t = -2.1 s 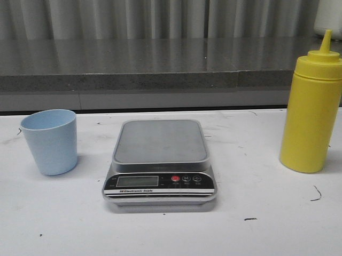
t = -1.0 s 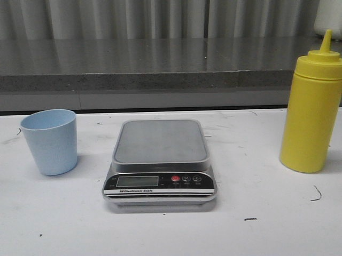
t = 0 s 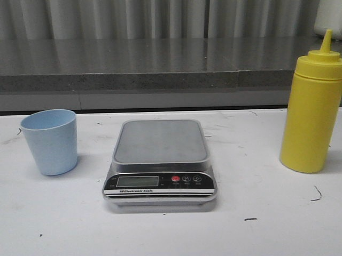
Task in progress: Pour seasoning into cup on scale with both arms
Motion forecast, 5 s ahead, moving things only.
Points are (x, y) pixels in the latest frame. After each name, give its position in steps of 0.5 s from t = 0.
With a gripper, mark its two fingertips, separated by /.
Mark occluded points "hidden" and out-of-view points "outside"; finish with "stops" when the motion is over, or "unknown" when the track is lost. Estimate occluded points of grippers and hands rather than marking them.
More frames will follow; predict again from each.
light blue plastic cup: (51, 142) (51, 142) (51, 142) (51, 142) (51, 142) (51, 142) (50, 138) (60, 101) (133, 65) (155, 92) (157, 104)
robot's left gripper: outside outside outside outside (2, 103)/(32, 105) (16, 127)/(41, 129) (29, 128)/(30, 128) (26, 71)/(28, 71) (111, 32)/(112, 33) (136, 81)/(137, 81) (141, 93)/(143, 93)

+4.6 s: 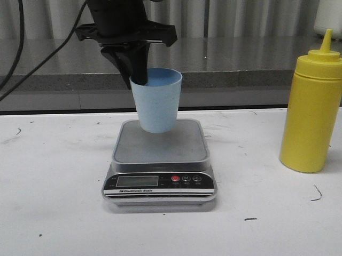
light blue plastic cup: (157, 100) (157, 105) (158, 109) stops
robot's left gripper: (137, 84)/(138, 84) (141, 92)/(143, 93) (129, 67)/(150, 69) outside outside stops
robot's right gripper: outside outside outside outside outside outside outside outside outside outside (327, 121)/outside

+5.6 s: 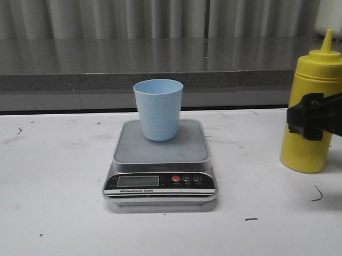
yellow squeeze bottle: (313, 109) (310, 107) (308, 105) (312, 81) (293, 25) (276, 30) (259, 35) (256, 42) (254, 38) (256, 29) (262, 23)
robot's right gripper: (302, 112)/outside (278, 113)/(318, 113) (281, 112)/(311, 112) (285, 92)/(317, 90) (273, 43)/(297, 28) (264, 27)/(275, 5) (260, 56)/(258, 31) (267, 68)/(258, 43) (266, 51)/(252, 27) (263, 50)/(249, 27) (242, 67)/(242, 42)

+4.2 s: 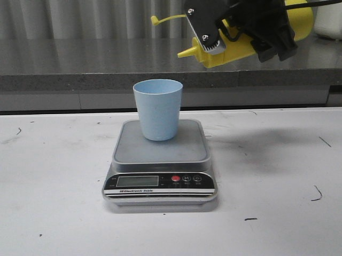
yellow squeeze bottle: (252, 33) (258, 27) (265, 20) (301, 22) (333, 54) (309, 70) (287, 84) (278, 96) stops
robot's right gripper: (263, 50)/(249, 27) (259, 57)/(247, 33) (244, 59)/(254, 37) (284, 41)/(310, 29) (312, 74)/outside (282, 80)/(312, 76) (256, 96)/(283, 91) (251, 106)/(278, 101) (258, 114)/(293, 108) (301, 149)/(341, 143) outside

